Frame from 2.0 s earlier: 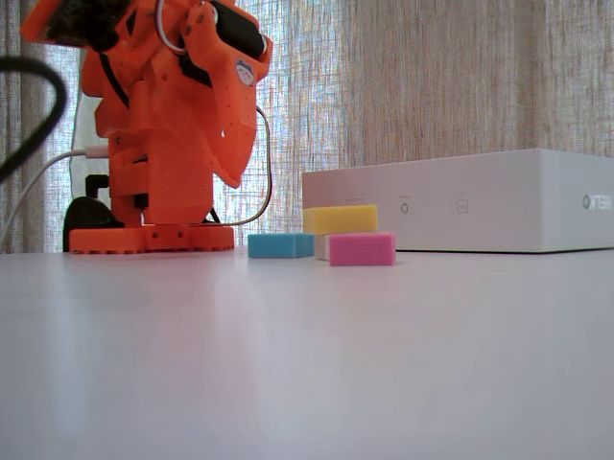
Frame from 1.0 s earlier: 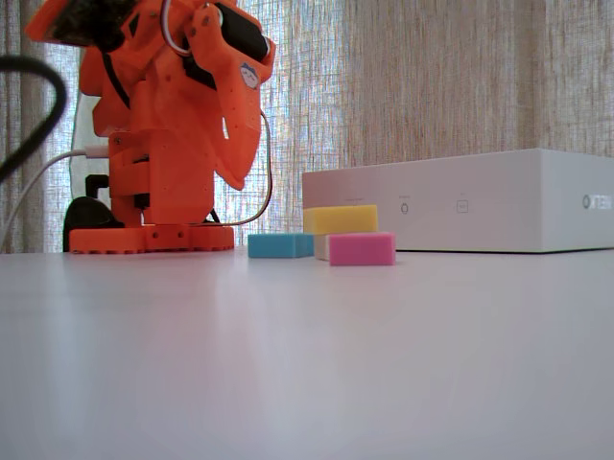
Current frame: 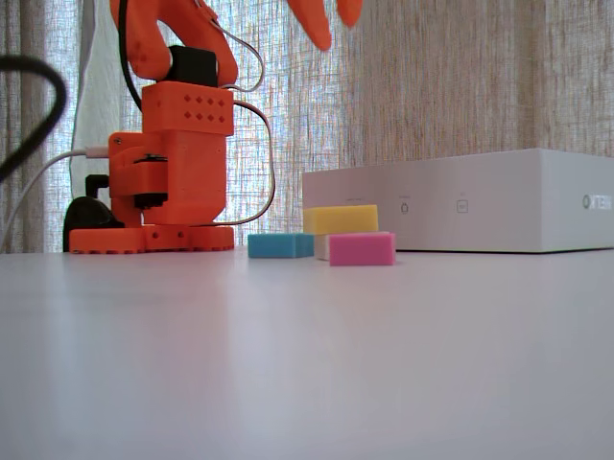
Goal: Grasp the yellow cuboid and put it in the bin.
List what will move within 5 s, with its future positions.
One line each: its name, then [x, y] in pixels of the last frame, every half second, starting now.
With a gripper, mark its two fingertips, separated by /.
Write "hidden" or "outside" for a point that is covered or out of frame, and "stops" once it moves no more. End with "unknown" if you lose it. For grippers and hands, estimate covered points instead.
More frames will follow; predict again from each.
yellow cuboid: [341, 219] [341, 219] [341, 219] [341, 219] [341, 219] [339, 219] [338, 219] [336, 219] [334, 219] [334, 219] [343, 189]
orange gripper: [325, 49]/[350, 25] [313, 115]/[343, 92] [301, 182]/[337, 159] [304, 199]/[342, 184] [308, 213]/[345, 205] [312, 218]/[344, 214] [312, 219]/[338, 216] [310, 219]/[332, 216] [309, 218]/[327, 214] [308, 217]/[325, 214] [313, 187]/[335, 181]

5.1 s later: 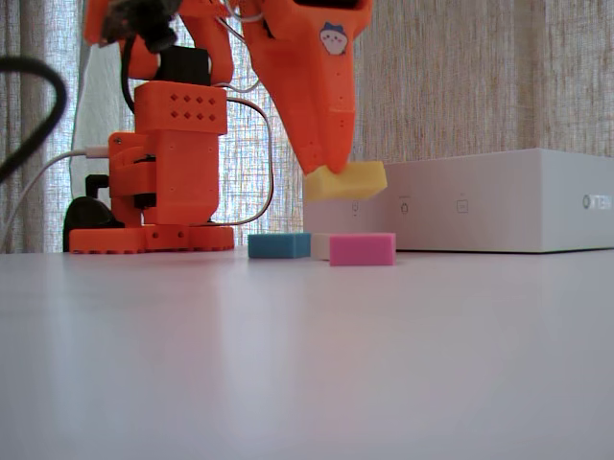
yellow cuboid: [345, 181] [466, 26] [481, 114] hidden hidden hidden hidden hidden hidden hidden hidden
orange gripper: [314, 179]/[338, 172] [429, 32]/[475, 0] [456, 121]/[494, 97] [442, 159]/[509, 132] [489, 58]/[532, 0] outside outside outside [212, 181]/[215, 177] stops

